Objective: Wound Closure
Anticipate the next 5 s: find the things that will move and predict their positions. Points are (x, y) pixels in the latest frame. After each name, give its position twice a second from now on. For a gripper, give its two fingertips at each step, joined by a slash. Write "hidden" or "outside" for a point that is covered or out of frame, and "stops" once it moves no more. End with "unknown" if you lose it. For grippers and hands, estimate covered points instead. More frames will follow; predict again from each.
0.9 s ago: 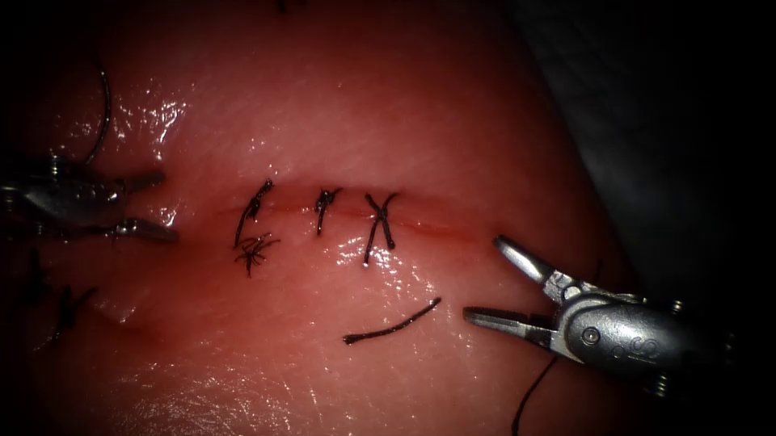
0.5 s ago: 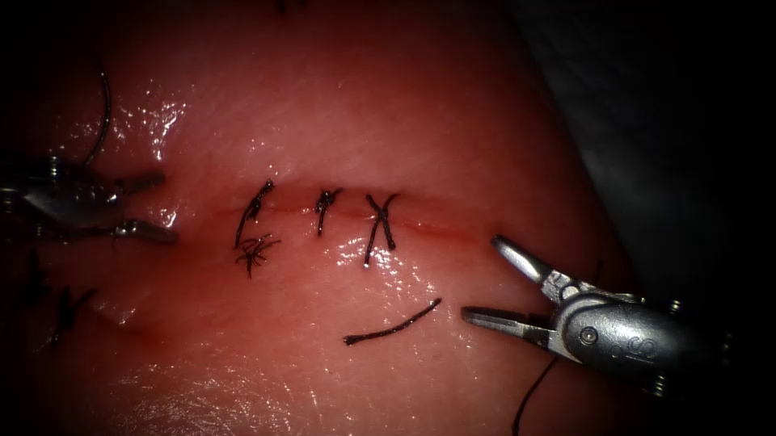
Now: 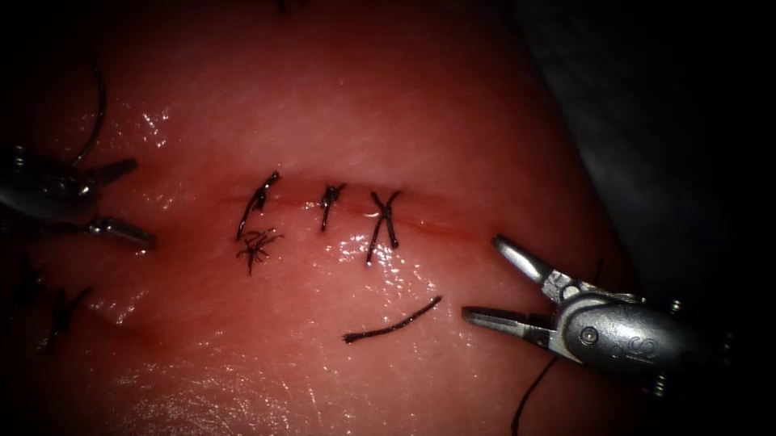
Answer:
curved suture needle with black thread: (93, 124) (90, 123) (90, 122) (95, 125) (87, 116) (91, 107) (178, 112) (243, 117) (284, 123) (320, 132) (356, 140)
left gripper: (136, 163)/(154, 242) (102, 142)/(130, 249) (78, 137)/(106, 234) (81, 152)/(103, 224) (78, 150)/(90, 193) (84, 150)/(88, 170) (163, 181)/(171, 206) (226, 187)/(238, 215) (263, 187)/(277, 216) (292, 193)/(308, 221) (321, 199)/(339, 226)
right gripper: (495, 239)/(462, 312) (494, 239)/(462, 312) (492, 239)/(460, 312) (491, 239)/(460, 312) (491, 239)/(460, 314) (492, 240)/(460, 316) (493, 242)/(459, 319) (511, 215)/(462, 277) (503, 187)/(438, 233) (470, 167)/(392, 204) (436, 147)/(346, 176)

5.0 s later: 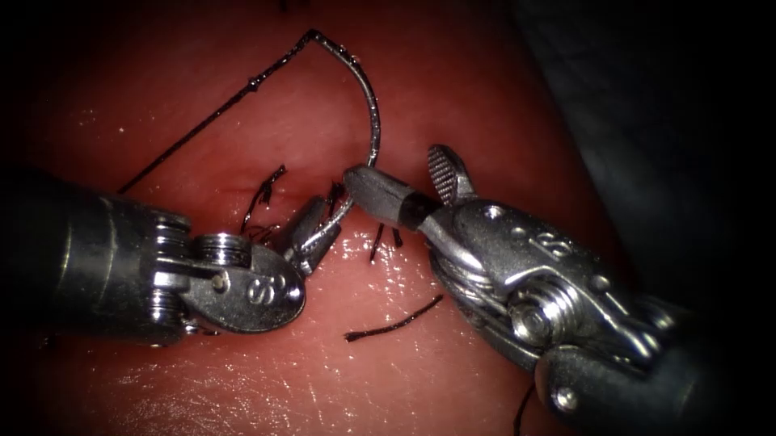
curved suture needle with black thread: (356, 140) (367, 150) (377, 159) (382, 165) (385, 180) (402, 189) (439, 214) (484, 257) (529, 299) (565, 337) (586, 358)
left gripper: (321, 199)/(339, 226) (327, 201)/(345, 231) (332, 203)/(350, 235) (334, 206)/(349, 238) (317, 196)/(352, 312) (270, 214)/(310, 405) (278, 225)/(306, 405) (331, 213)/(350, 357) (385, 202)/(394, 309) (390, 204)/(395, 307) (386, 207)/(389, 314)
right gripper: (436, 147)/(346, 176) (426, 140)/(338, 167) (416, 133)/(331, 158) (400, 142)/(344, 155) (397, 153)/(361, 159) (422, 142)/(389, 149) (447, 152)/(421, 166) (465, 184)/(449, 205) (483, 215)/(476, 245) (515, 247)/(510, 279) (537, 266)/(532, 299)

